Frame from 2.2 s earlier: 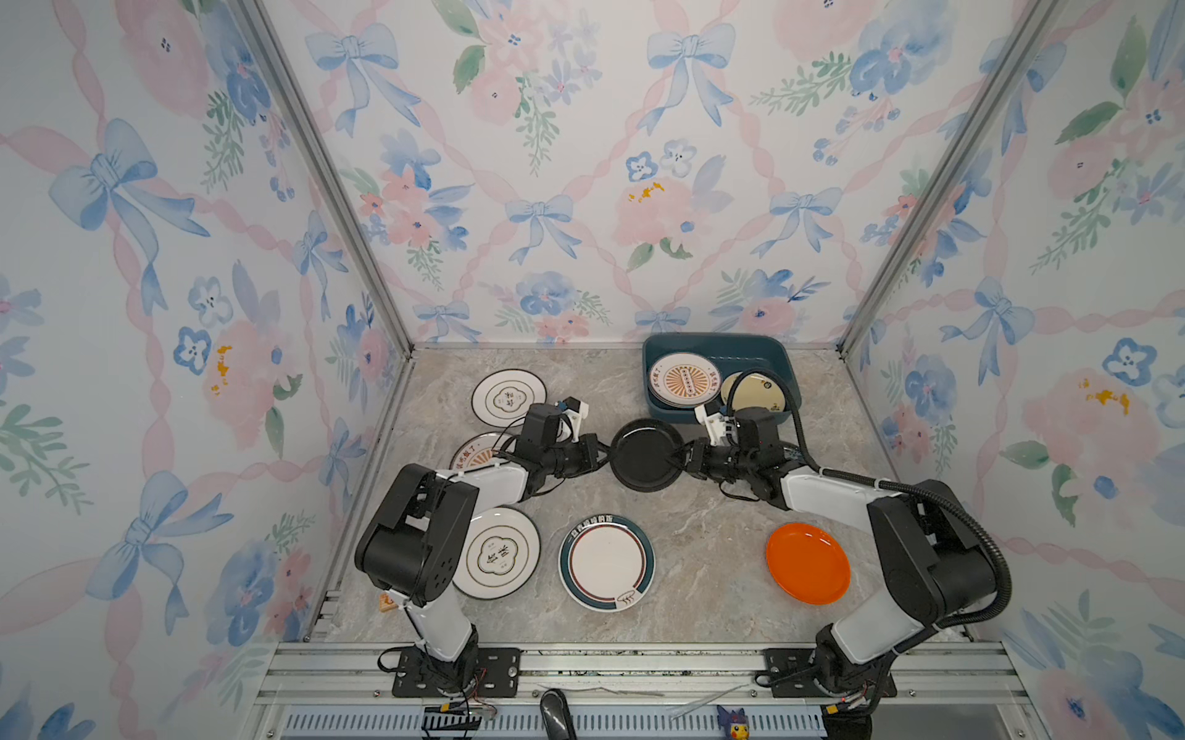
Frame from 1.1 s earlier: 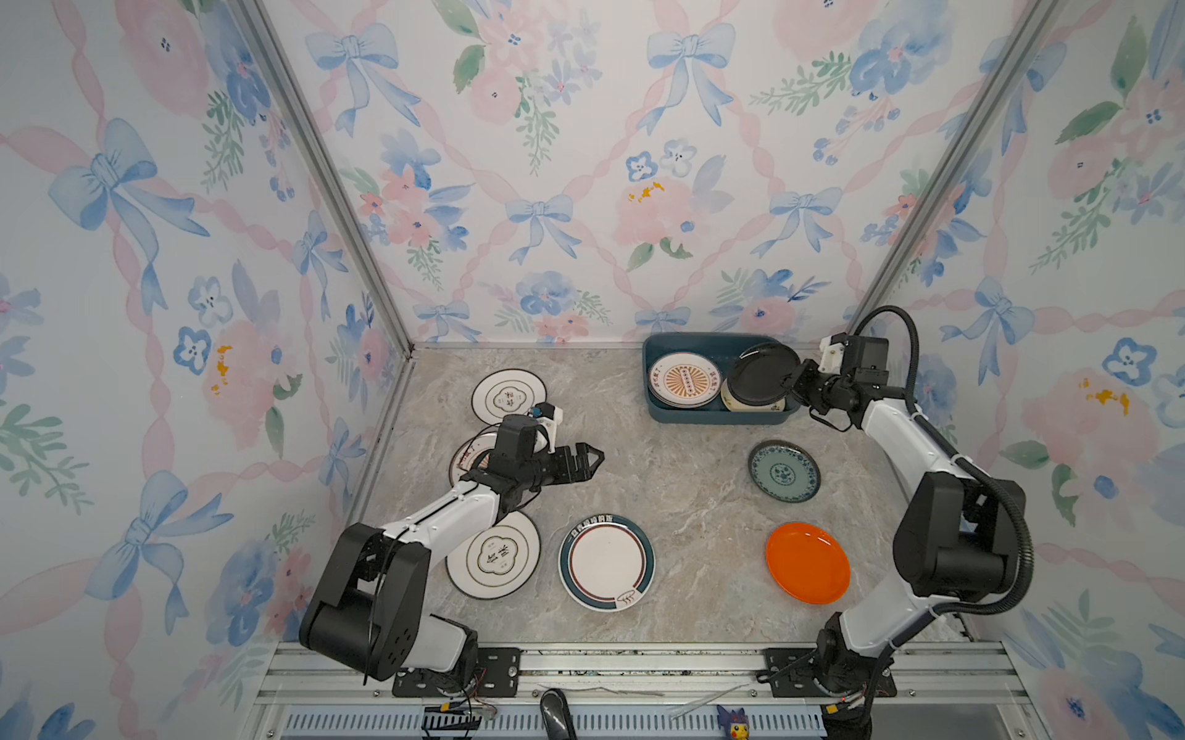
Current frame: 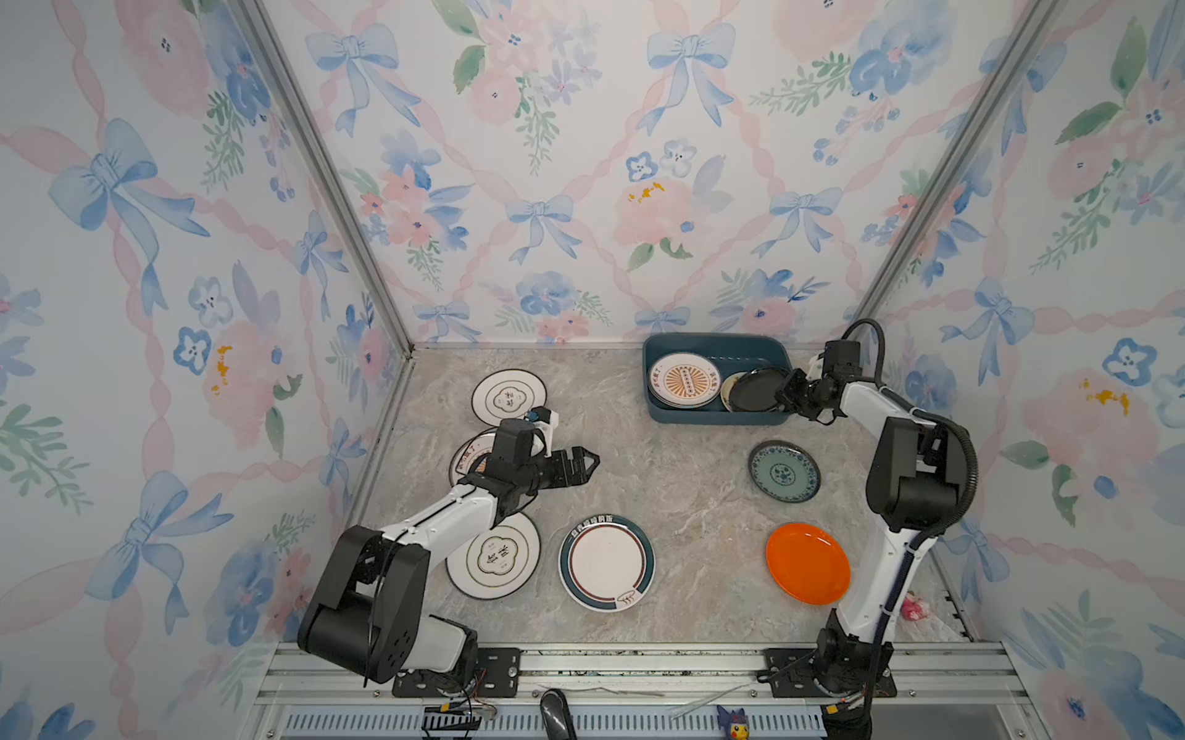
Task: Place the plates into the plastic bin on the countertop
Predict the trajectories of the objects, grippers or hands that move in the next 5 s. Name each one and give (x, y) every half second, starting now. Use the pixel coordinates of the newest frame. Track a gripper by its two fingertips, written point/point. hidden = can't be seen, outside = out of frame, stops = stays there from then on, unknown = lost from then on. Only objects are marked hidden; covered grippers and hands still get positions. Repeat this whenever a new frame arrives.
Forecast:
robot's right gripper: (778, 395)/(778, 396) (775, 390)/(785, 399) (780, 392)/(792, 402) (786, 402)/(802, 411) (784, 406)/(802, 413) (788, 412)/(809, 416) (786, 415)/(808, 417) (729, 401)/(749, 405) (673, 507)/(692, 510) (645, 542)/(662, 546) (635, 549)/(639, 550)

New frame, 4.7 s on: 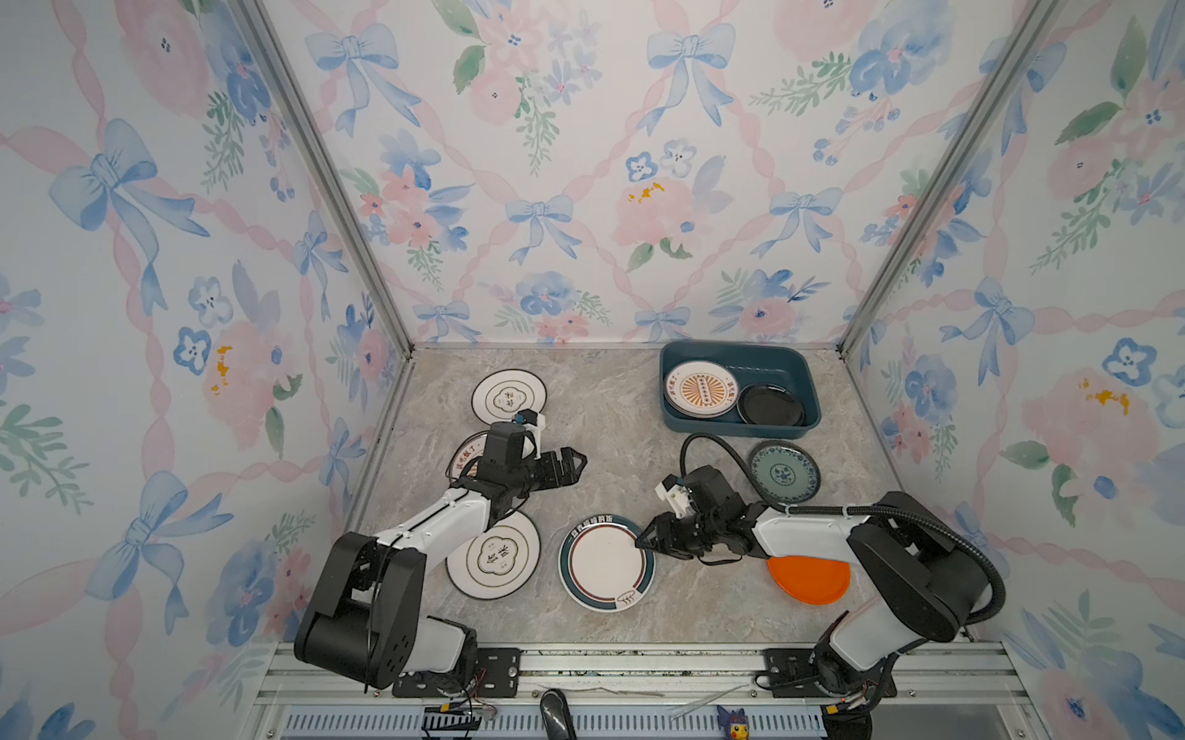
white plate with green rim: (607, 562) (605, 555) (632, 525) (649, 495) (649, 480) (649, 472) (651, 469) (659, 449) (702, 396) (725, 376) (721, 381)
robot's left gripper: (549, 466)/(585, 460) (550, 466)/(586, 460) (559, 469)/(593, 463) (591, 476)/(616, 474) (612, 481)/(620, 480) (616, 476)/(618, 476) (619, 472)/(621, 472) (618, 474)/(627, 473) (602, 465)/(626, 464) (594, 470)/(619, 470) (593, 469)/(619, 469)
robot's right gripper: (636, 545)/(649, 549) (634, 549)/(634, 549) (670, 515)/(671, 515) (688, 487)/(689, 487) (683, 474)/(684, 474) (676, 467)/(683, 471) (669, 458)/(672, 460) (672, 453)/(672, 453) (726, 388)/(726, 389) (743, 376)/(743, 377) (735, 384)/(735, 385)

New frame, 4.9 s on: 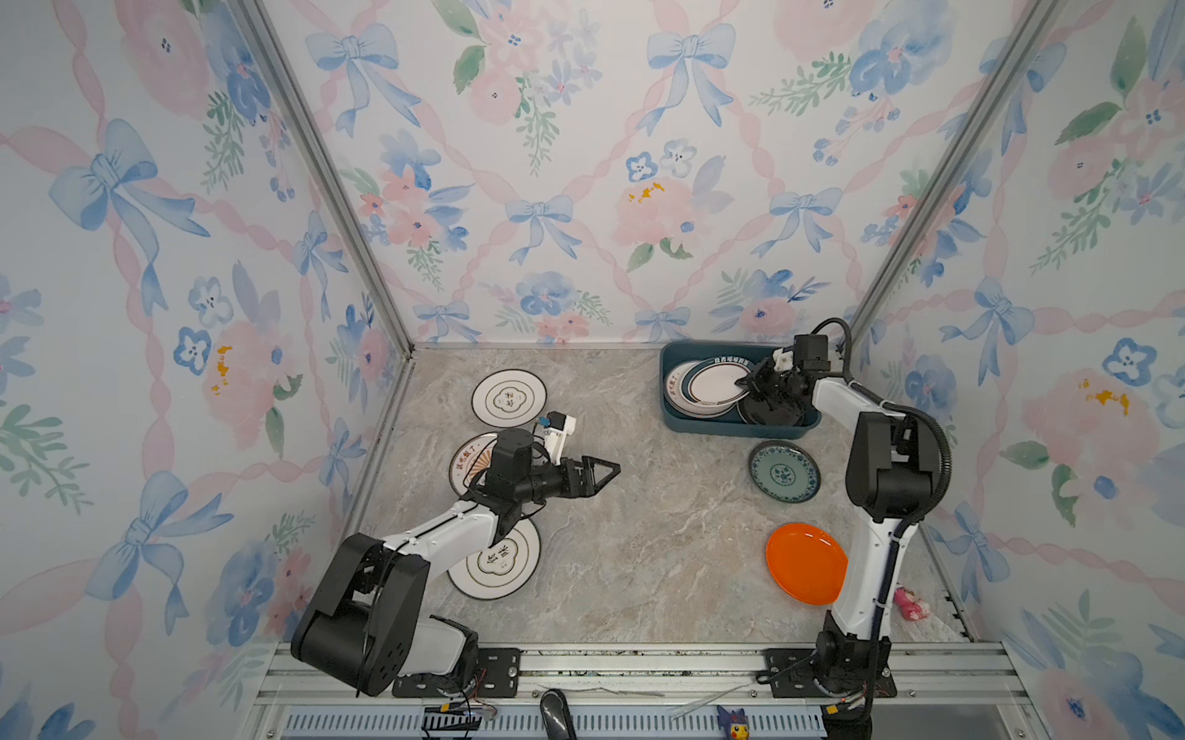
robot's left gripper: (593, 469)/(619, 469) (593, 469)/(619, 469) (593, 469)/(619, 469) (593, 470)/(618, 470) (593, 470)/(618, 470) (624, 467)/(651, 470) (697, 472)/(726, 475) (727, 486)/(757, 483) (745, 471)/(763, 468) (760, 466)/(766, 465) (762, 465)/(764, 465)
robot's right gripper: (736, 382)/(737, 383) (725, 383)/(725, 384) (719, 386)/(726, 396) (723, 385)/(734, 397) (729, 395)/(742, 405) (750, 384)/(766, 394) (802, 400)/(821, 412) (812, 417)/(829, 430) (807, 422)/(824, 434) stops

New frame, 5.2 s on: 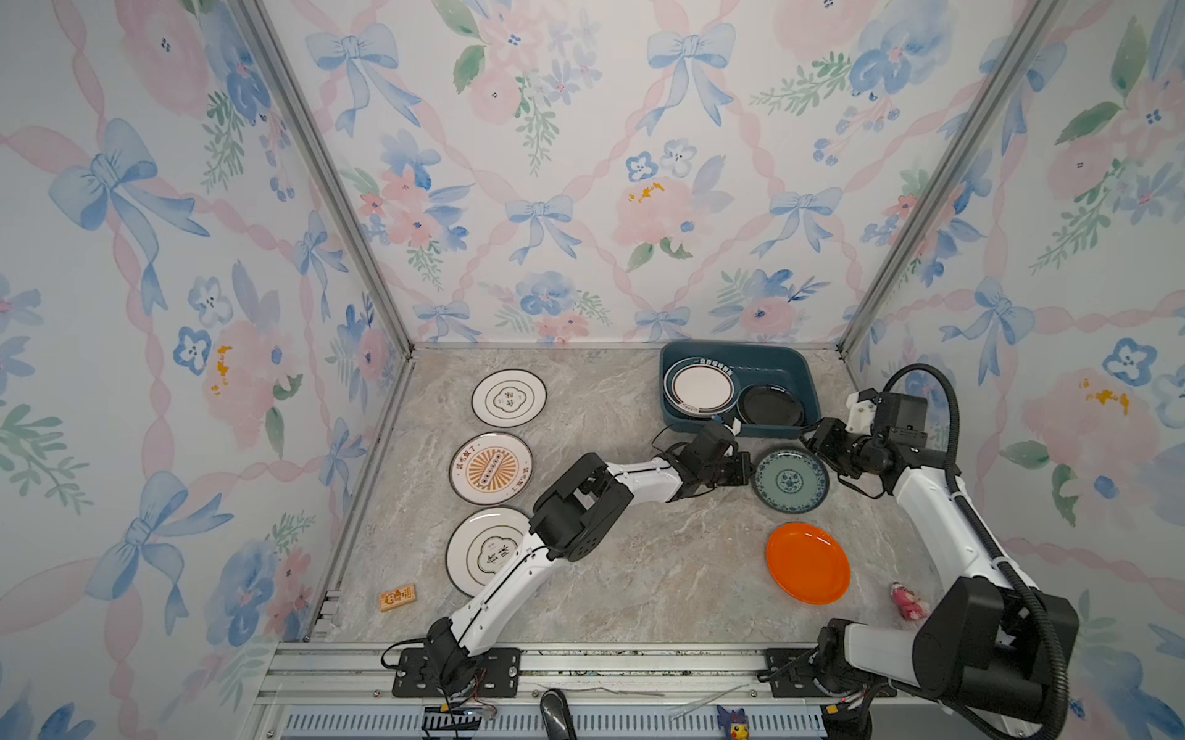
small teal patterned plate: (791, 479) (723, 486) (688, 488) (676, 483) (664, 479) (662, 472) (690, 438) (772, 381) (781, 388) (778, 398) (776, 401)
robot's left gripper: (752, 469)/(754, 469) (678, 467)/(680, 467) (644, 477)/(646, 477) (630, 466)/(632, 466) (630, 464)/(631, 464) (619, 463)/(624, 463) (599, 458)/(634, 461) (586, 470)/(623, 473) stops
robot's right gripper: (800, 434)/(816, 446) (785, 440)/(801, 452) (736, 450)/(751, 460) (700, 465)/(712, 472) (680, 473)/(685, 475) (677, 470)/(677, 470) (708, 429)/(709, 429) (794, 379)/(794, 379) (800, 386)/(801, 387) (796, 395)/(796, 395) (793, 399)/(797, 402)

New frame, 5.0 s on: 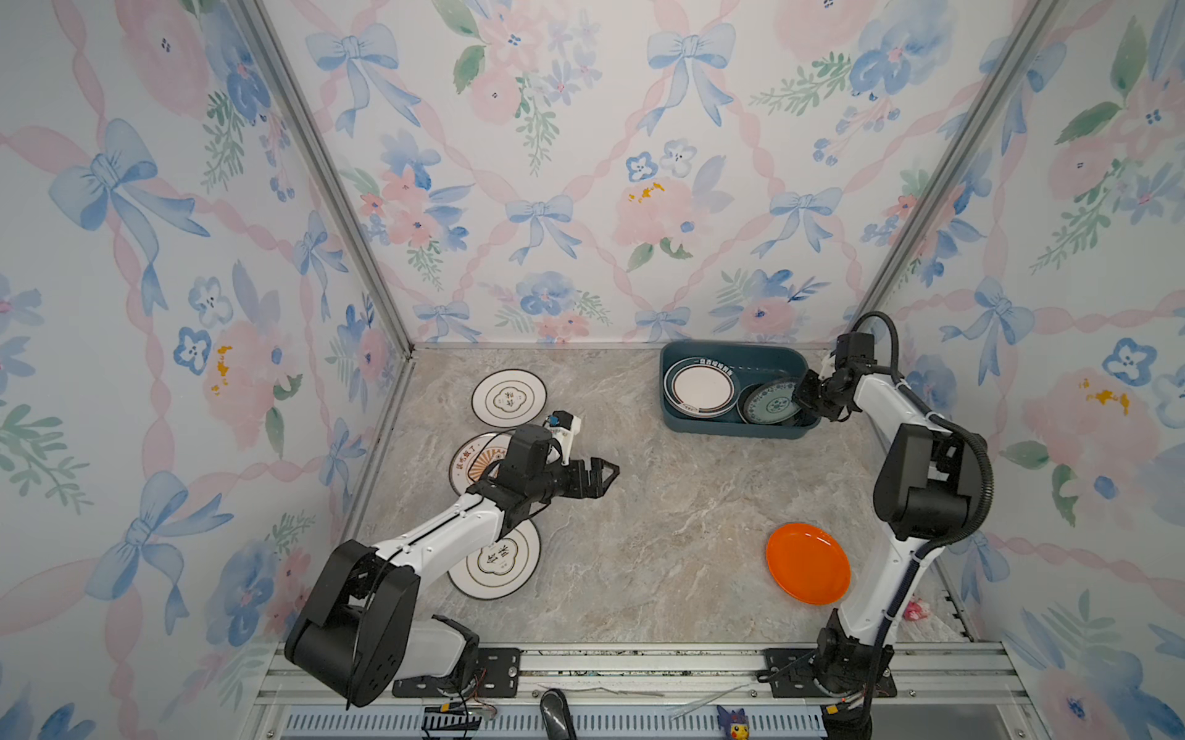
white plate with black outline: (509, 398) (509, 398) (509, 398) (509, 398) (509, 398) (509, 398) (509, 398) (512, 398) (523, 399) (563, 398) (601, 397)
robot's left gripper: (582, 467)/(618, 470) (582, 467)/(618, 470) (582, 469)/(617, 471) (579, 468)/(615, 470) (508, 431)/(546, 418) (458, 416)/(490, 396) (467, 417)/(491, 399) (480, 413)/(486, 407) (489, 408)/(490, 407) (531, 396)/(533, 395) (559, 390)/(561, 389)
robot's right gripper: (793, 399)/(797, 402) (790, 404)/(802, 412) (793, 408)/(808, 417) (807, 400)/(823, 409) (752, 396)/(770, 402) (725, 413)/(743, 418) (721, 419)/(739, 425) (718, 419)/(736, 424) (716, 424)/(733, 430) (687, 412)/(709, 421) (663, 408)/(682, 417)

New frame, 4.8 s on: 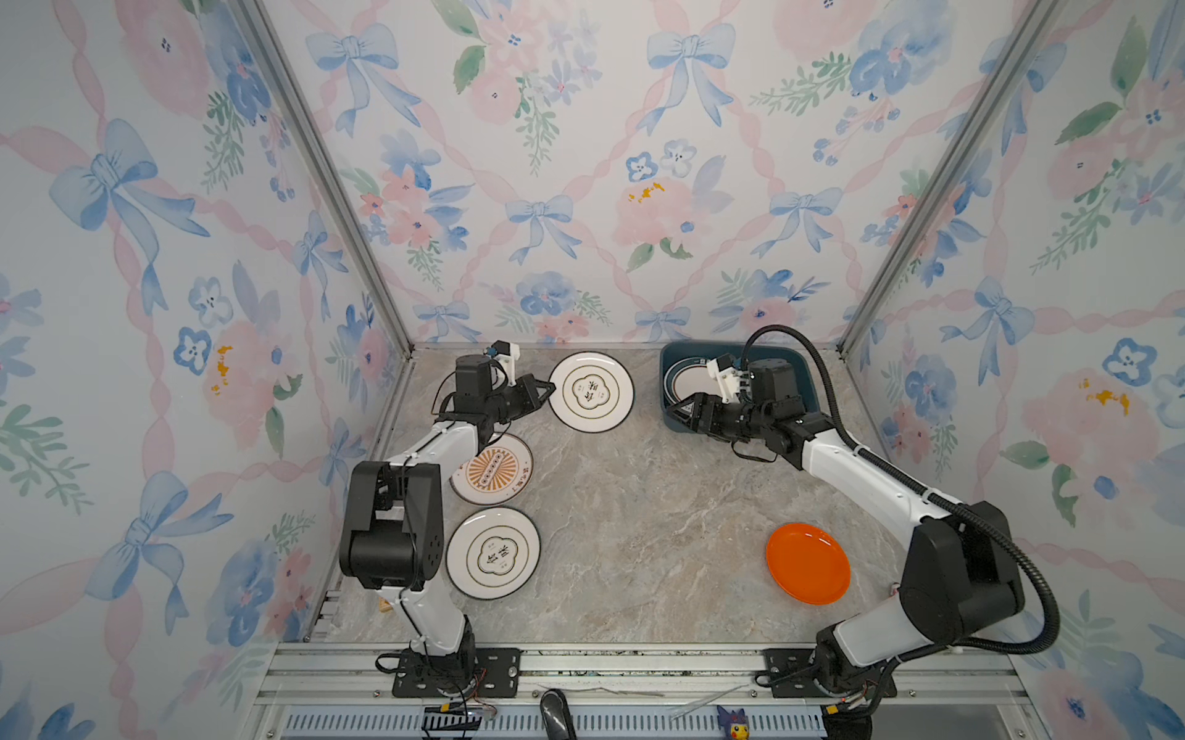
white plate with black outline: (591, 392) (617, 405) (633, 414) (652, 408) (713, 375) (727, 371) (721, 375) (713, 379) (709, 381) stops
robot's left gripper: (552, 387)/(554, 386) (576, 394)/(577, 394) (595, 400)/(596, 400) (587, 407)/(604, 402) (526, 417)/(561, 406) (472, 444)/(511, 426) (465, 447)/(504, 427) (465, 447)/(503, 426) (466, 450)/(503, 430) (461, 460)/(498, 437) (450, 480)/(484, 454)
robot's right gripper: (667, 412)/(688, 420) (654, 402)/(668, 410) (650, 406)/(652, 408) (666, 405)/(666, 406) (739, 366)/(739, 367) (746, 371)/(746, 371) (735, 376)/(736, 376) (726, 379)/(729, 383) (723, 384)/(737, 394) (736, 388)/(752, 398) (756, 384)/(774, 394)

